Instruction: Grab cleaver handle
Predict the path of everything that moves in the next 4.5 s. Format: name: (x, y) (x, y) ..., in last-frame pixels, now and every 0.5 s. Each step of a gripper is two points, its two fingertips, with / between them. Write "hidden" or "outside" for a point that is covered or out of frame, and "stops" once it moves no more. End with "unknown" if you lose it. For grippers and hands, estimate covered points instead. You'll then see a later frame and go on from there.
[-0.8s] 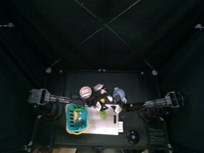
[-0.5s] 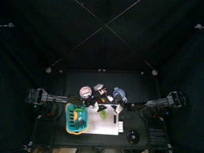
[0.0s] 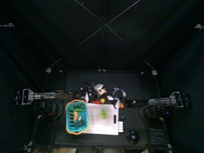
robot's left gripper: (96, 91)/(98, 97) (90, 82)/(92, 89) (86, 85)/(88, 92) (85, 86)/(87, 92) stops
robot's right gripper: (109, 100)/(112, 95) (105, 92)/(109, 88) (98, 91)/(103, 87) (98, 93)/(103, 89) (97, 93)/(102, 89) (96, 93)/(101, 89) (97, 93)/(101, 89) stops

